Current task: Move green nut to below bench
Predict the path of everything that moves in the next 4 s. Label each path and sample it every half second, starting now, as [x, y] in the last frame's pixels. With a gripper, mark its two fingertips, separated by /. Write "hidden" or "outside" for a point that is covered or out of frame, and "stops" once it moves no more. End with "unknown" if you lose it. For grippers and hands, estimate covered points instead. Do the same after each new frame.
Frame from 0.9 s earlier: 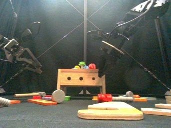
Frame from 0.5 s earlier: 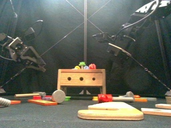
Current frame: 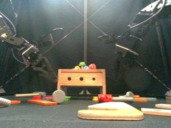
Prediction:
green nut: [67, 99] [67, 99] [67, 99] [70, 98] [73, 98] stops
wooden toy bench: [81, 80] [81, 80] [81, 80] [81, 80] [81, 80] [82, 80] [82, 80] [86, 81] [86, 81]
red slotted bolt: [92, 67] [91, 67] [90, 67] [89, 67] [89, 67] [90, 67] [90, 67] [93, 67] [94, 67]
left gripper: [57, 79]/[56, 83] [64, 92]/[60, 92] [63, 95]/[58, 94] [65, 97]/[60, 96] [68, 98]/[63, 97] [69, 99]/[64, 97] [68, 98]/[63, 96] [74, 98]/[69, 96] [75, 95]/[71, 94]
right gripper: [115, 81]/[118, 80] [117, 82]/[120, 80] [117, 82]/[121, 81] [118, 83]/[121, 81] stops

